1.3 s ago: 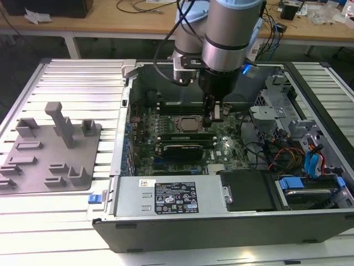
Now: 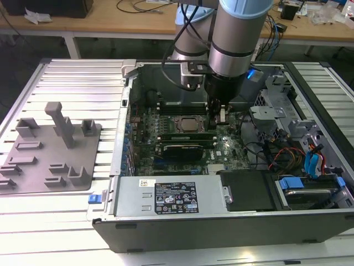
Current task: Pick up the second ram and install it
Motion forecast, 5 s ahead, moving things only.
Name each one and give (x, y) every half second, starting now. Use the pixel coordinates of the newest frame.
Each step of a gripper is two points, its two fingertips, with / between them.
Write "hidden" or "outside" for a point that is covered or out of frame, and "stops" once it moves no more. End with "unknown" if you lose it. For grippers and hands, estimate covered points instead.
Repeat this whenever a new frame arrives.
gripper: (210, 133)/(210, 133) (210, 136)/(210, 136) (209, 137)/(209, 137) (209, 139)/(209, 139) (209, 137)/(209, 137) (210, 132)/(210, 132) (203, 133)/(203, 133) (194, 133)/(194, 133) (183, 133)/(183, 133) (178, 134)/(178, 134) (176, 136)/(176, 136)

